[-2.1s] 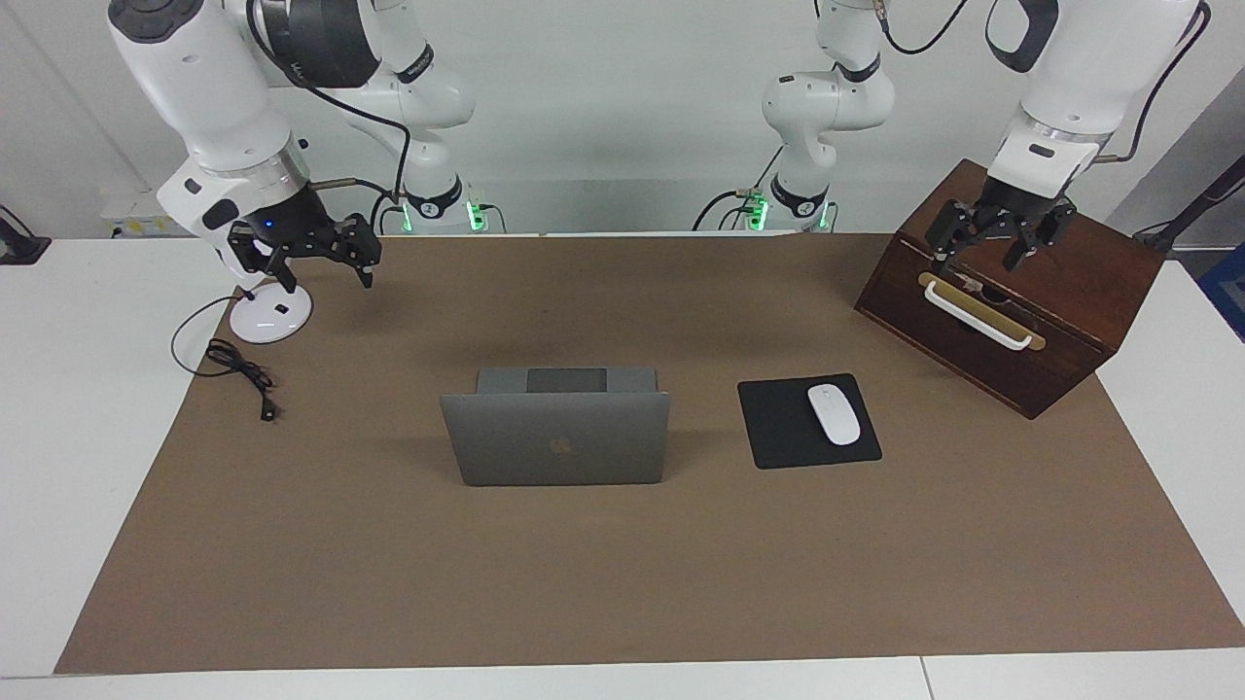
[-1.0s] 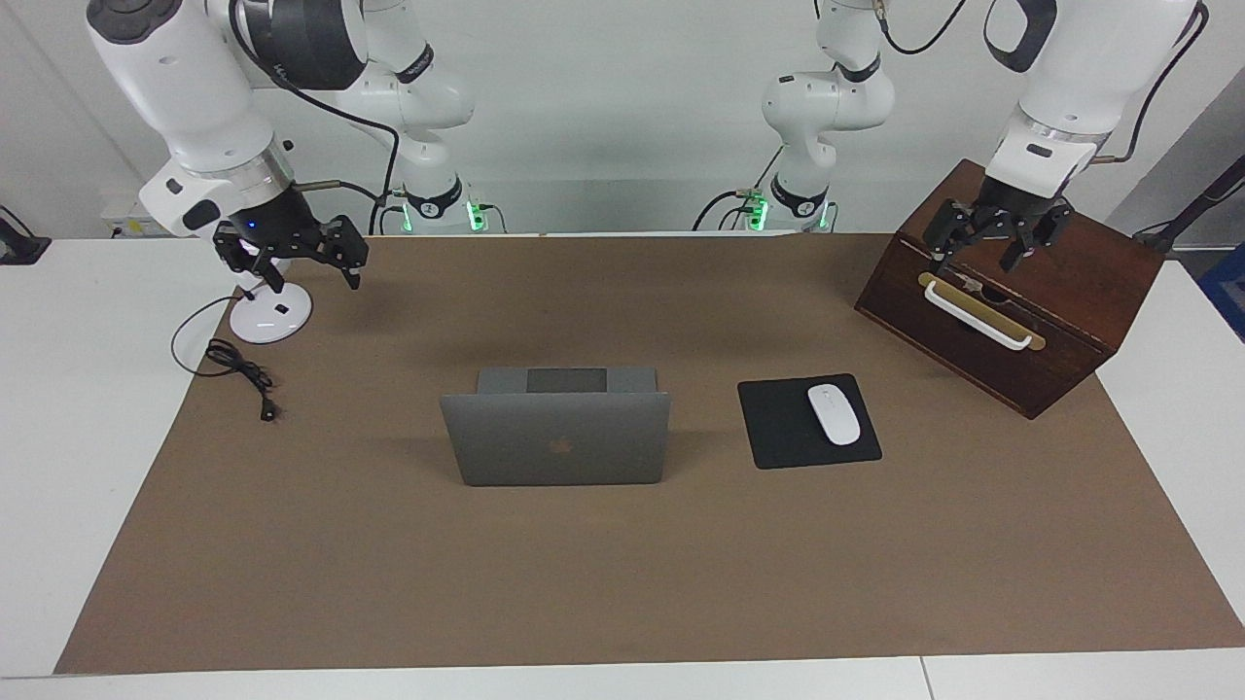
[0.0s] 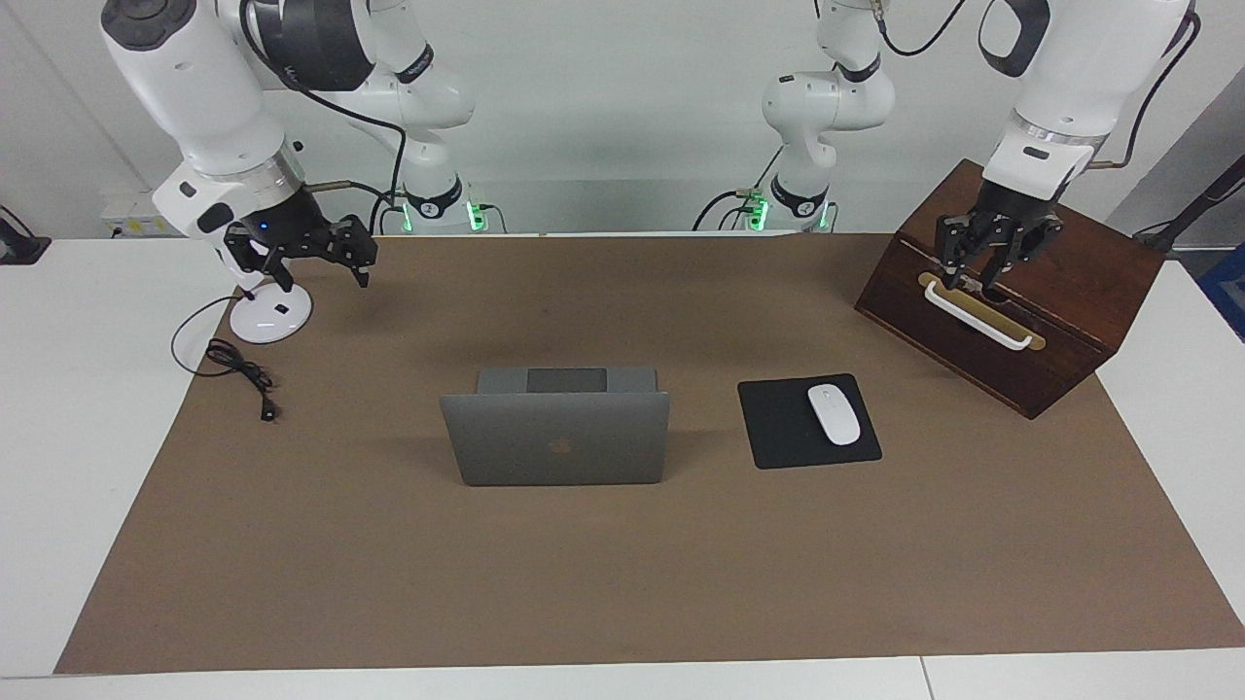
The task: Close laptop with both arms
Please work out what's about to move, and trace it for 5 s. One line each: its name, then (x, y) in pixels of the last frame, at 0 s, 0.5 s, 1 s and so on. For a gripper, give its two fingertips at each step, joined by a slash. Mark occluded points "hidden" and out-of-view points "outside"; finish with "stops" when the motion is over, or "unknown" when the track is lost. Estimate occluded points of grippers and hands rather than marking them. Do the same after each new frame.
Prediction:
robot's left gripper: (950, 283)/(987, 280) (974, 293)/(975, 293) (949, 308)/(950, 308) (865, 327)/(866, 327) (771, 339)/(771, 339) (691, 350)/(692, 351) (660, 364)/(661, 365) (648, 377)/(649, 377) stops
robot's right gripper: (291, 286)/(361, 282) (301, 292)/(371, 283) (321, 300)/(393, 286) (344, 343)/(396, 330) (394, 377)/(395, 377) (411, 416)/(411, 416) (470, 446)/(470, 446) (483, 458)/(484, 458) (500, 454)/(501, 454) (511, 449)/(511, 448) (519, 440)/(520, 440)

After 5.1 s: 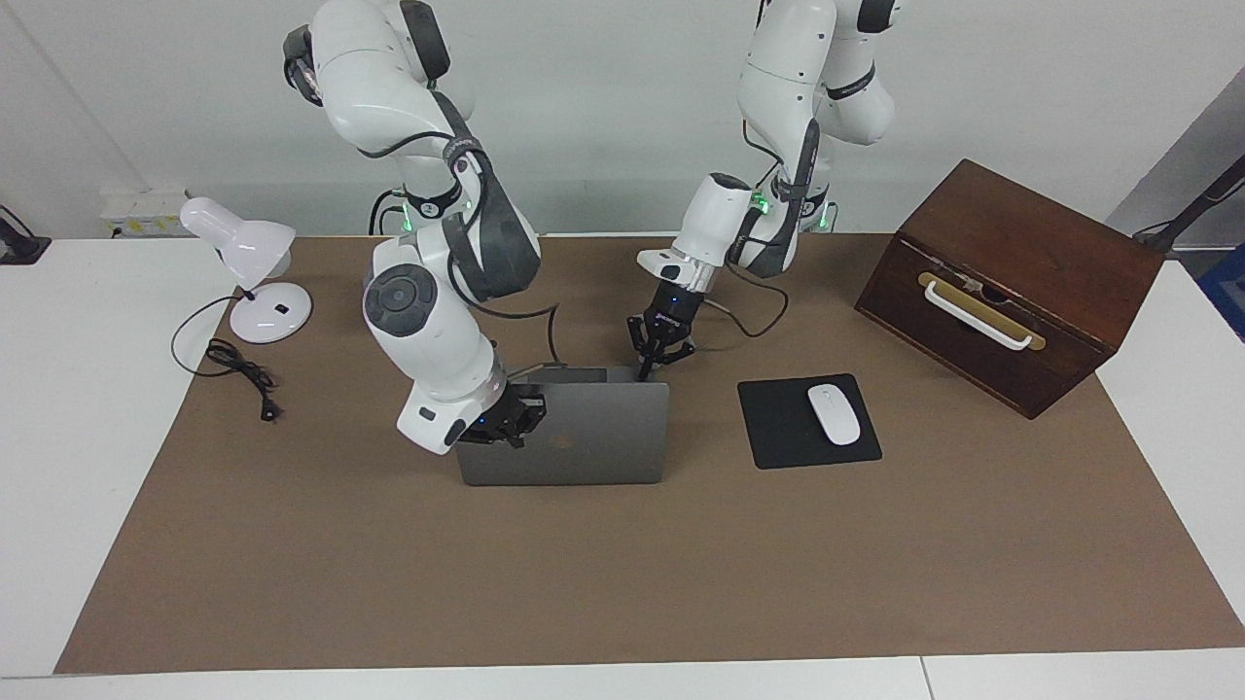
robot's right gripper: (521, 440)/(521, 439) (524, 434)/(524, 434) (524, 429)/(525, 429) (524, 421)/(524, 421) (523, 417)/(524, 417) (523, 416)/(524, 416) (523, 416)/(524, 416) (531, 412)/(532, 412) (539, 407)/(540, 407) (535, 402)/(536, 402) (502, 353)/(508, 352)

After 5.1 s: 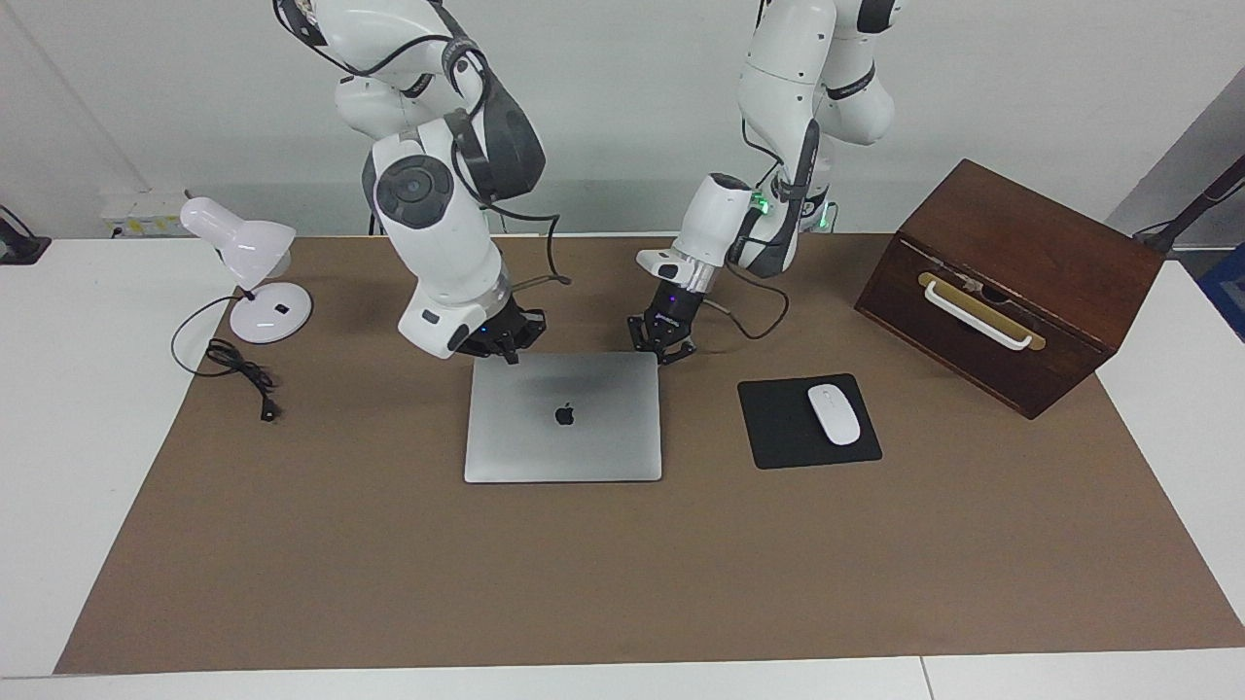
robot's left gripper: (642, 379)/(643, 380) (654, 379)/(654, 379) (682, 342)/(682, 342) (726, 308)/(726, 308) (770, 291)/(773, 292) (810, 268)/(861, 283) (868, 251)/(929, 264) (892, 253)/(954, 263) (936, 242)/(1003, 243) (948, 244)/(1014, 242) (950, 252)/(1014, 248)
robot's right gripper: (489, 345)/(502, 342) (411, 296)/(476, 289) (381, 265)/(448, 261) (365, 272)/(431, 271) (348, 272)/(414, 273) (337, 275)/(402, 276) (336, 275)/(402, 276) (331, 276)/(397, 278) (329, 277)/(395, 279) (329, 277)/(395, 279) (319, 277)/(385, 280)

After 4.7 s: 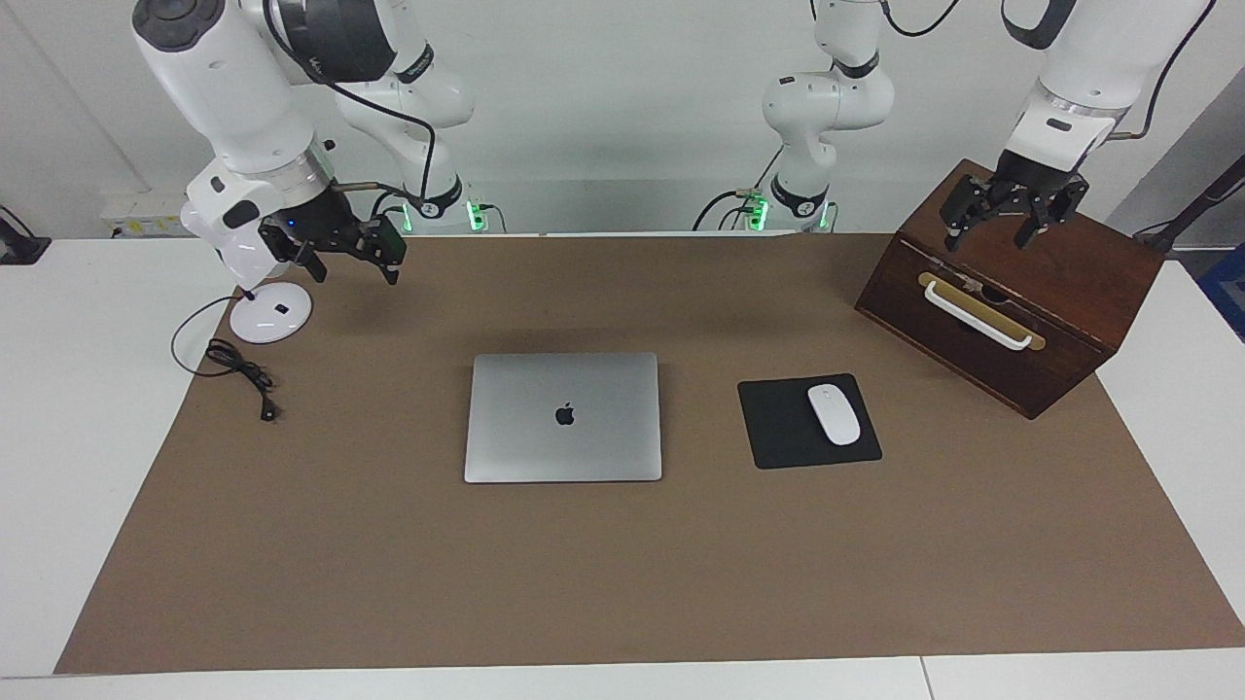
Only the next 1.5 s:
robot's left gripper: (955, 245)/(1018, 242) (952, 263)/(1015, 258) stops

